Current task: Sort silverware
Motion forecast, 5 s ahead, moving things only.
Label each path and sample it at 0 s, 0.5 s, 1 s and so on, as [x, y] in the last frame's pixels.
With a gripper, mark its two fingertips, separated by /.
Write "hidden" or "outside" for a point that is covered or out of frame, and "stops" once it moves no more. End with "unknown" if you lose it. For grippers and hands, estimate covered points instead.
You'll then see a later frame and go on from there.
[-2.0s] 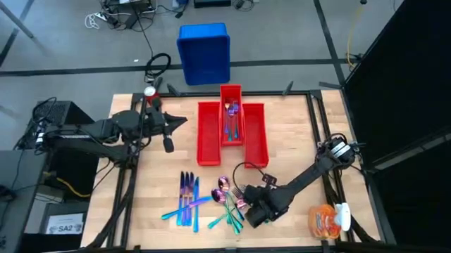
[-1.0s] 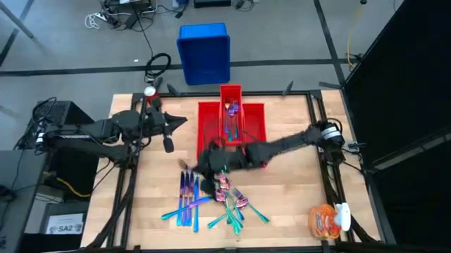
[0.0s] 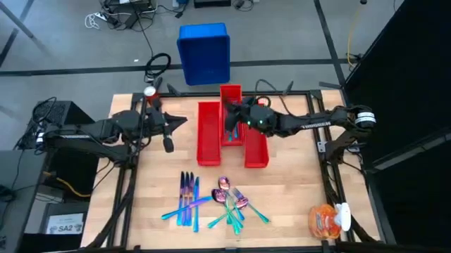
right gripper: [234, 110]/[231, 111] [236, 111]/[233, 112] [232, 105]/[226, 110] [239, 147]/[236, 152] [247, 188]/[247, 194] [247, 193]/[247, 200] [251, 197]/[247, 203] [248, 198]/[244, 203] [249, 199]/[244, 204] [248, 200]/[245, 203] [249, 196]/[247, 198]

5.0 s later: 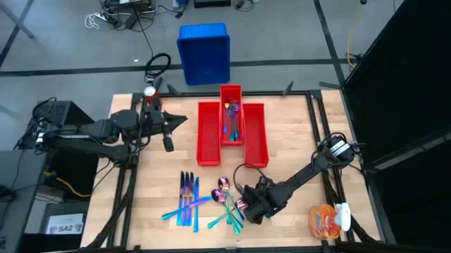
iridescent fork: [253, 201] [253, 196] [250, 191] [246, 185] [242, 169] [235, 136] [231, 118] [231, 120] [231, 122] stops
right gripper: [249, 196]/[247, 198] [247, 189]/[245, 191] [243, 184]/[241, 186] [240, 179]/[238, 181] [236, 163]/[235, 165] [234, 131]/[231, 133] [231, 117]/[229, 119] [231, 129]/[229, 132] [230, 141]/[228, 146] [230, 156]/[230, 162] [232, 169]/[232, 175]

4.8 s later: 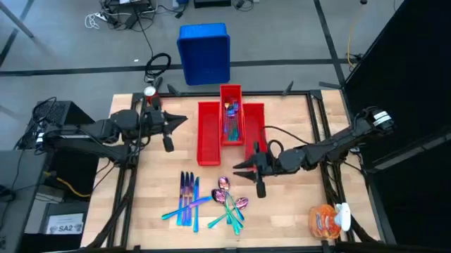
left gripper: [187, 117]/[187, 119] [187, 117]/[187, 119] [187, 117]/[187, 119] [187, 117]/[187, 119] [187, 116]/[187, 117] [187, 114]/[187, 116] [186, 131]/[186, 132] [185, 152]/[185, 154] [183, 172]/[182, 175] [180, 193]/[184, 202] [180, 199]/[185, 207]
right gripper: [233, 167]/[233, 174] [231, 172]/[230, 178] [229, 177]/[228, 183] [227, 182]/[226, 188] stops

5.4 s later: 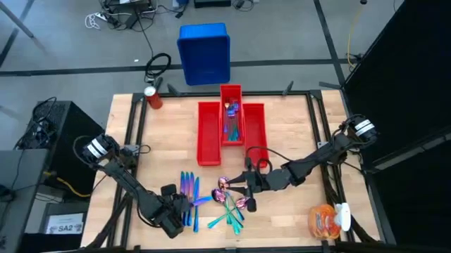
left gripper: [181, 203]/[187, 212] [181, 205]/[187, 213] [182, 206]/[186, 212] [183, 207]/[185, 211] [185, 204]/[187, 209] [188, 204]/[188, 208] [190, 205]/[189, 209] [190, 205]/[190, 209] [190, 204]/[190, 208] [190, 203]/[189, 206] [191, 200]/[190, 204]

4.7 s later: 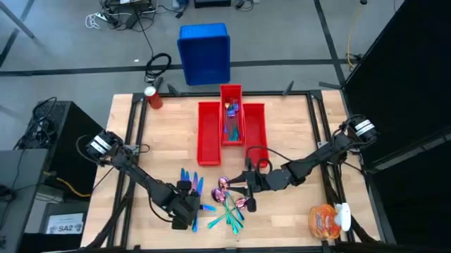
iridescent knife: [190, 204] [191, 201] [191, 197] [197, 187] [204, 175] [211, 167] [217, 166] [218, 165] [223, 165] [236, 150] [247, 130]
left gripper: [190, 202]/[189, 206] [191, 199]/[191, 202] [193, 195]/[193, 198] [204, 185]/[204, 188] [217, 173]/[217, 176] [225, 165]/[225, 169] [228, 164]/[228, 168] [229, 164]/[229, 167] [230, 159]/[228, 168] [218, 153]/[216, 165] [207, 149]/[207, 160]
right gripper: [227, 182]/[226, 188] [227, 182]/[227, 188] [228, 182]/[227, 189] [225, 174]/[224, 184] [222, 164]/[221, 178] [220, 159]/[219, 174] [220, 160]/[219, 174] [221, 162]/[220, 171] [222, 164]/[222, 169] [234, 149]/[233, 152] [247, 130]/[245, 132]

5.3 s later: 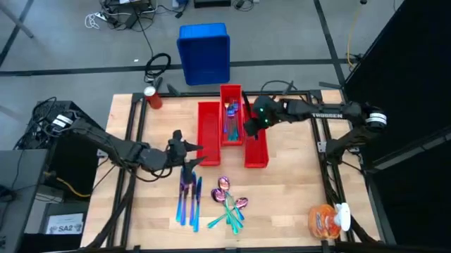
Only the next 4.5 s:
iridescent knife: [251, 115] [250, 132] [253, 141] stops
left gripper: [204, 147]/[206, 157] [201, 149]/[204, 159] [194, 155]/[197, 164] [186, 169]/[189, 177] [200, 180]/[203, 188] [208, 185]/[212, 192] stops
right gripper: [253, 119]/[250, 120] [253, 122]/[246, 126] [246, 129]/[238, 136] [235, 151]/[234, 158] [238, 172]/[237, 178] [238, 186]/[238, 192] [234, 195]/[233, 202] [230, 205]/[228, 213] stops

